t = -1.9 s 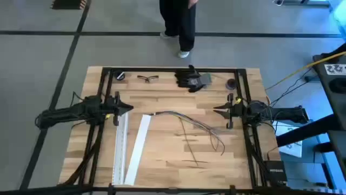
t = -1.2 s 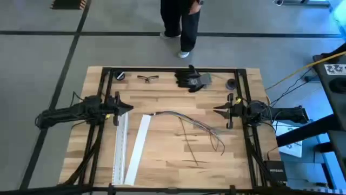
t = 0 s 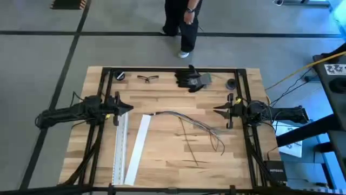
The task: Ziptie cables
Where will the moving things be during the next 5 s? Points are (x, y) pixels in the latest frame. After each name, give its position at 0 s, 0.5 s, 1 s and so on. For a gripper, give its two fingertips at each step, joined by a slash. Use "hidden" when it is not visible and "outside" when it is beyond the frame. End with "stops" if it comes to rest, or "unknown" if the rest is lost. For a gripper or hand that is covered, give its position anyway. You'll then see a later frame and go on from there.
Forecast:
left gripper: (134, 107)/(134, 108) (134, 107)/(134, 108) (134, 107)/(134, 108) (134, 107)/(134, 108) (134, 107)/(134, 108) (134, 107)/(134, 108) (133, 105)/(133, 106) (131, 101)/(131, 102) (132, 96)/(132, 98) stops
right gripper: (213, 108)/(213, 111) (213, 108)/(213, 111) (213, 108)/(213, 111) (213, 108)/(213, 111) (213, 108)/(213, 111) (213, 108)/(213, 111) (214, 106)/(214, 109) (217, 98)/(217, 100) (209, 85)/(208, 88) (186, 98)/(185, 105) (172, 109)/(171, 116)

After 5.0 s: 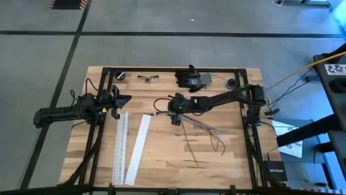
bundle of multicolored cables: (194, 123) (194, 123) (195, 122) (199, 118) (204, 117) stops
black zip tie: (188, 141) (188, 141) (188, 141) (188, 141) (188, 141) (189, 140) (191, 139) (194, 138) (189, 136) (185, 135) (184, 134)
right gripper: (172, 109)/(171, 116) (170, 112)/(170, 114) (172, 109)/(172, 111) (187, 102)/(186, 104) (195, 99)/(192, 105) (194, 108)/(191, 113) (192, 119)/(189, 123) (189, 131)/(188, 133) (183, 131)/(182, 133) (177, 131)/(176, 133) (174, 130)/(173, 134)

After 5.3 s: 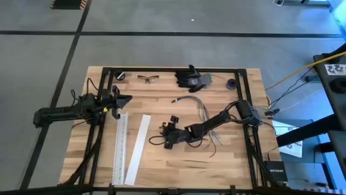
bundle of multicolored cables: (203, 116) (203, 116) (203, 116) (203, 116) (203, 116) (204, 116) (206, 118) (206, 119) (201, 127) (198, 132) (198, 132)
left gripper: (132, 96)/(132, 98) (133, 97)/(133, 99) (143, 102)/(144, 106) (154, 107)/(155, 113) (162, 111)/(163, 119) stops
right gripper: (174, 129)/(172, 135) (175, 118)/(174, 127) (184, 111)/(181, 120) (192, 105)/(188, 113) (199, 99)/(194, 106) (198, 98)/(194, 104) (197, 101)/(196, 103) (195, 104)/(194, 106) (187, 121)/(186, 123) (182, 132)/(181, 134) (183, 131)/(183, 134)

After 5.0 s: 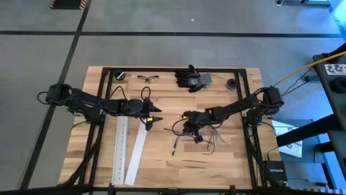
black zip tie: (188, 136) (188, 135) (188, 135) (188, 135) (188, 135) (189, 135) (188, 134) (180, 134) stops
left gripper: (162, 111)/(163, 119) (161, 114)/(162, 121) (159, 126)/(161, 133) (160, 134)/(163, 140) (164, 130)/(167, 135) (169, 126)/(170, 131) (175, 125)/(174, 132) (174, 123)/(174, 131) (179, 123)/(176, 130) (181, 124)/(177, 128) (180, 125)/(178, 126)
right gripper: (183, 131)/(183, 134) (186, 124)/(189, 133) (191, 122)/(193, 133) (191, 122)/(191, 133) (192, 124)/(191, 135) (193, 126)/(192, 136) (187, 132)/(187, 135) (180, 132)/(180, 134) (180, 132)/(180, 134) (181, 129)/(181, 133) (187, 117)/(184, 126)

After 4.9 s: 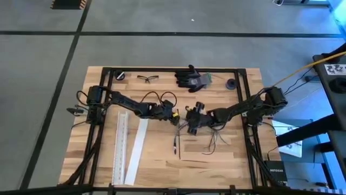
black zip tie: (179, 134) (179, 134) (179, 134) (178, 134) (177, 136) (176, 138) (174, 139) (174, 140) (174, 140) (175, 142) (175, 144)
left gripper: (180, 125)/(178, 126) (180, 124)/(178, 125) (180, 124)/(178, 126) (180, 125)/(178, 126) (179, 128)/(177, 129) (178, 131)/(176, 132) (177, 132)/(175, 133) (176, 134)/(174, 135) (175, 134)/(174, 136) stops
right gripper: (188, 116)/(185, 126) (185, 117)/(182, 125) (182, 117)/(181, 124) (181, 118)/(180, 124) (183, 132)/(184, 140) (181, 146)/(183, 155) (174, 151)/(177, 157) (170, 152)/(171, 157) (173, 153)/(173, 155) (175, 154)/(175, 156) (175, 151)/(175, 153)

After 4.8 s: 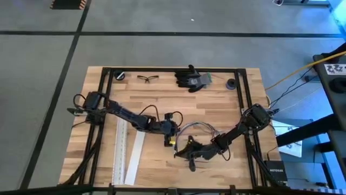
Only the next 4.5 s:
left gripper: (175, 136)/(174, 137) (175, 139)/(173, 140) (175, 139)/(173, 140) (175, 138)/(174, 139) (175, 137)/(174, 138) (175, 138)/(173, 139) (175, 141)/(173, 142) (174, 142)/(173, 143) (173, 143)/(172, 144) (171, 145)/(170, 146)
right gripper: (175, 154)/(175, 156) (177, 146)/(177, 148) (177, 146)/(177, 148) (176, 147)/(176, 148) (176, 147)/(176, 148) (175, 147)/(175, 149) (174, 148)/(174, 149) (174, 147)/(174, 149) (173, 145)/(173, 146) (170, 140)/(170, 142)

